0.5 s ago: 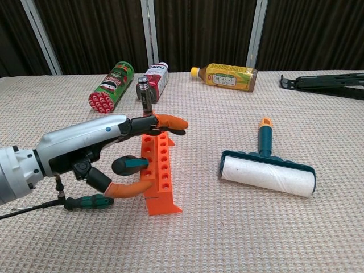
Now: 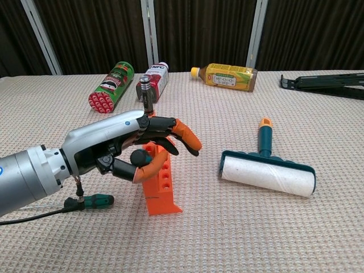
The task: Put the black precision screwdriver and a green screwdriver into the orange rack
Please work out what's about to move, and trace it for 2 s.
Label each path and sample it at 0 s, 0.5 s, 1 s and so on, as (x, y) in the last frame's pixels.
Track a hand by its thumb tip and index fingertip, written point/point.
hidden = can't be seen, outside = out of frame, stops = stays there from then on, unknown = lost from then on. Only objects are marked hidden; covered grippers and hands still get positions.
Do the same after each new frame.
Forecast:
green and black screwdriver: (142, 162) (143, 156) (147, 152) (150, 149) (151, 147)
five-fingered robot hand: (167, 152)/(200, 148) (161, 130)/(195, 143) (166, 115)/(201, 126) (166, 99)/(201, 98) (152, 85)/(185, 39)

